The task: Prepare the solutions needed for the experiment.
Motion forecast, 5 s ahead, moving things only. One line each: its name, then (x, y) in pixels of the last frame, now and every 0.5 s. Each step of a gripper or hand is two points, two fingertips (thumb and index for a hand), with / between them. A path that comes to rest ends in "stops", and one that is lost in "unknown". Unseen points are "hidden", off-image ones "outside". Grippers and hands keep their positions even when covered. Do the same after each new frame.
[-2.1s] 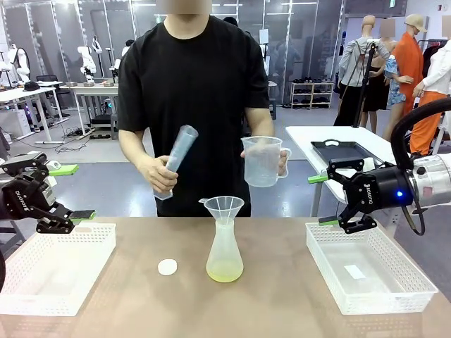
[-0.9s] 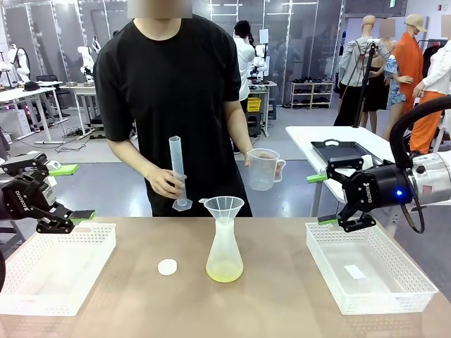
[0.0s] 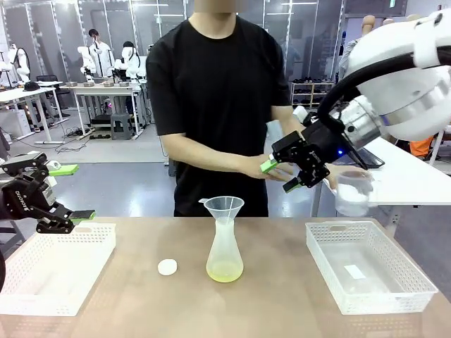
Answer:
clear graduated cylinder: (280, 153) (326, 205) (330, 214) (333, 219) stops
clear measuring jug: (354, 193) (364, 227) (362, 234) (361, 238) stops
hand on the left: (285, 163)/(292, 171) (326, 198)/(331, 206) (326, 205)/(330, 212) (276, 195)/(278, 202) (183, 209)/(174, 215) (164, 216)/(155, 222) (168, 215)/(160, 222) (177, 215)/(168, 222) (180, 216)/(172, 224) (173, 217)/(165, 224) (171, 217)/(163, 225)
hand on the right: (333, 187)/(369, 177) (343, 218)/(388, 212) (354, 213)/(391, 214) (330, 196)/(352, 195) (269, 203)/(277, 208) (255, 205)/(258, 212) (257, 201)/(261, 208) (264, 210)/(269, 216) (273, 214)/(279, 220) (263, 214)/(269, 220) (261, 213)/(267, 219)
robot's right gripper: (283, 190)/(263, 171) (280, 188)/(258, 172) (279, 187)/(256, 172) (271, 190)/(242, 181) (268, 190)/(237, 183) (267, 191)/(236, 183) (259, 203)/(228, 197) (258, 210)/(228, 203) (252, 213)/(231, 208) (245, 214)/(237, 212) (239, 212)/(237, 212)

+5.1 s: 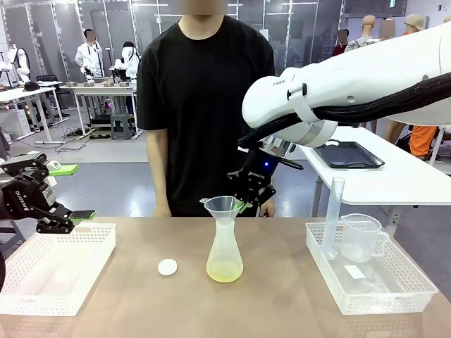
clear plastic funnel: (223, 214) (223, 213) (224, 201) (221, 182) (225, 169) (243, 161) (291, 163) (323, 168) (322, 166) (380, 194) (390, 215)
conical flask with yellow liquid: (225, 252) (225, 252) (225, 252) (224, 251) (225, 252) (225, 252) (225, 252) (225, 252) (225, 252) (228, 240) (223, 241)
hand on the left: (171, 217)/(163, 225) (170, 217)/(162, 225) (170, 217)/(162, 225) (170, 217)/(162, 225) (170, 217)/(162, 225) (171, 217)/(163, 225) (175, 214)/(168, 222) (189, 201)/(185, 208) (223, 211)/(209, 227) (226, 204)/(226, 221) (210, 223)/(208, 237)
hand on the right: (261, 213)/(267, 219) (261, 213)/(266, 219) (261, 213)/(266, 219) (260, 213)/(266, 219) (259, 213)/(266, 219) (259, 213)/(266, 219) (259, 213)/(266, 219) (260, 213)/(266, 219) (261, 213)/(267, 218) (260, 212)/(265, 217) (247, 212)/(255, 219)
robot's right gripper: (238, 212)/(236, 212) (236, 210)/(234, 210) (239, 199)/(237, 198) (235, 182)/(234, 181) (238, 167)/(236, 166) (256, 159)/(254, 158) (315, 161)/(313, 160) (341, 166)/(338, 165) (341, 165)/(339, 164) (403, 185)/(400, 184) (424, 221)/(420, 221)

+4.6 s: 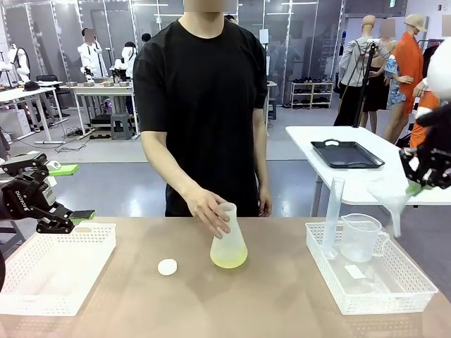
clear plastic funnel: (392, 199) (389, 219) (386, 238) (382, 253) (375, 261) (368, 270) (367, 275) (368, 275) (370, 273) (371, 270) (372, 268)
conical flask with yellow liquid: (228, 238) (222, 242) (215, 245) (212, 242) (213, 230) (215, 218) (215, 217) (214, 219) (207, 230) (201, 247) (199, 256)
white screw cap: (167, 267) (167, 267) (167, 267) (174, 254) (191, 223) (209, 192) (212, 188) (211, 189) (204, 200) (199, 217) (197, 227)
hand on the left: (227, 203)/(229, 220) (205, 229)/(202, 241) (184, 254)/(176, 262) (179, 256)/(168, 262) (197, 220)/(187, 229) (215, 185)/(207, 196) (215, 178)/(202, 188) (211, 178)/(204, 189) (212, 196)/(201, 207) (207, 209)/(190, 218) (194, 212)/(179, 219)
hand on the right: (260, 212)/(265, 217) (244, 212)/(252, 220) (229, 212)/(240, 222) (219, 208)/(230, 221) (220, 199)/(223, 213) (220, 189)/(217, 205) (220, 188)/(216, 204) (220, 189)/(216, 205) (215, 194)/(221, 200) (235, 201)/(242, 206) (250, 203)/(254, 210)
robot's right gripper: (412, 195)/(409, 194) (424, 225)/(421, 224) (414, 239)/(411, 238) (394, 246)/(391, 245) (383, 250)/(381, 249) (385, 251)/(369, 248) (386, 248)/(367, 244) (385, 249)/(367, 245) (385, 249)/(368, 245) (359, 228)/(342, 220) (340, 213)/(323, 190)

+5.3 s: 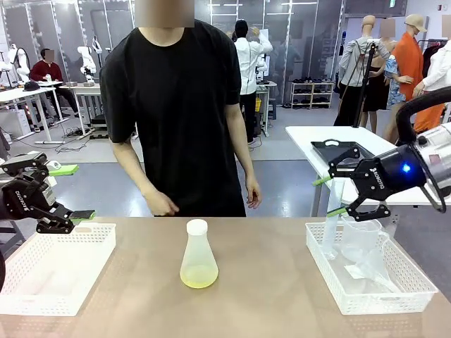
clear graduated cylinder: (333, 219) (333, 219) (333, 219) (333, 219) (333, 219) (333, 219) (333, 219) (329, 199) (325, 173) (324, 143) (340, 128)
clear measuring jug: (361, 238) (361, 238) (361, 238) (361, 238) (361, 238) (361, 238) (361, 238) (356, 217) (350, 191) (342, 158) (346, 142)
clear plastic funnel: (372, 268) (372, 268) (372, 268) (372, 268) (372, 268) (372, 268) (372, 268) (367, 245) (360, 217) (362, 176) (366, 152)
white perforated basket: (368, 266) (368, 266) (368, 266) (368, 266) (368, 266) (368, 266) (368, 266) (361, 242) (353, 211) (350, 172) (357, 150)
hand on the left: (178, 210)/(173, 214) (164, 216)/(156, 223) (168, 217)/(160, 224) (193, 217)/(185, 224) (210, 216)/(203, 222) (259, 217)/(253, 224) (307, 218)/(304, 226) (325, 208)/(324, 216) (334, 195)/(336, 204) (337, 165)/(339, 175) (349, 144)/(350, 151)
hand on the right: (249, 201)/(253, 208) (249, 199)/(253, 206) (253, 198)/(257, 205) (261, 198)/(263, 205) (268, 199)/(270, 206) (287, 196)/(291, 206) (306, 194)/(313, 205) (315, 180)/(322, 190) (322, 164)/(328, 172) (322, 139)/(328, 145) (326, 132)/(333, 130)
robot's left gripper: (76, 173)/(93, 213) (76, 173)/(93, 213) (76, 173)/(93, 213) (84, 178)/(100, 217) (129, 199)/(145, 220) (139, 206)/(151, 222) (142, 205)/(153, 217) (156, 217)/(164, 210) (154, 225)/(162, 211) (153, 226)/(163, 211) (151, 231)/(165, 210)
robot's right gripper: (327, 214)/(313, 181) (316, 209)/(311, 171) (315, 215)/(310, 177) stops

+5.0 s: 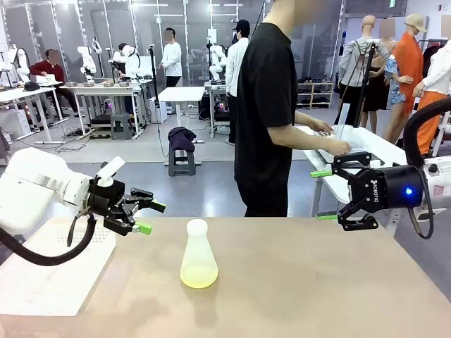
clear plastic funnel: (366, 152) (362, 151) (358, 152) stops
hand on the left: (349, 144)/(350, 151) (352, 146)/(354, 152) (349, 147)/(353, 153) (337, 162)/(345, 170) (333, 169)/(342, 178) (333, 169)/(342, 178) (333, 170)/(342, 179) (335, 172)/(346, 180) (337, 174)/(348, 181) (338, 173)/(349, 181) (340, 173)/(350, 181)
hand on the right: (326, 132)/(333, 130) (326, 132)/(333, 134) (321, 132)/(331, 133) (312, 140)/(320, 139) (307, 144)/(315, 142) (307, 145)/(313, 142) (306, 146)/(311, 142) outside outside outside outside
robot's left gripper: (151, 231)/(165, 210) (153, 234)/(167, 213) (173, 236)/(187, 216) (177, 242)/(192, 223) (185, 246)/(199, 228) (186, 247)/(203, 229) (189, 250)/(208, 232) (195, 253)/(214, 238) (203, 250)/(212, 242) (207, 246)/(210, 244) (207, 244)/(207, 244)

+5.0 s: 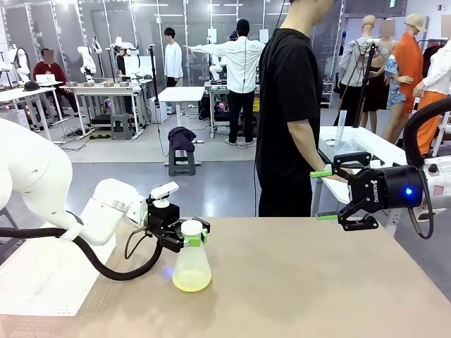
conical flask with yellow liquid: (192, 258) (168, 224) (125, 194) (78, 190) (57, 206) (57, 211) (59, 217) (63, 231) (66, 241) (67, 245) (68, 246)
white screw cap: (192, 227) (165, 193) (119, 164) (70, 160) (47, 176) (46, 180) (49, 186) (56, 201) (59, 213) (59, 217) (59, 218)
robot's left gripper: (207, 244)/(207, 244) (184, 214)/(189, 211) (137, 175)/(143, 172) (86, 167)/(91, 164) (68, 187)/(72, 184) (67, 191)/(71, 188) (69, 197)/(73, 193) (74, 214)/(78, 210) (77, 228)/(82, 224) (74, 230)/(81, 224) (63, 236)/(82, 221)

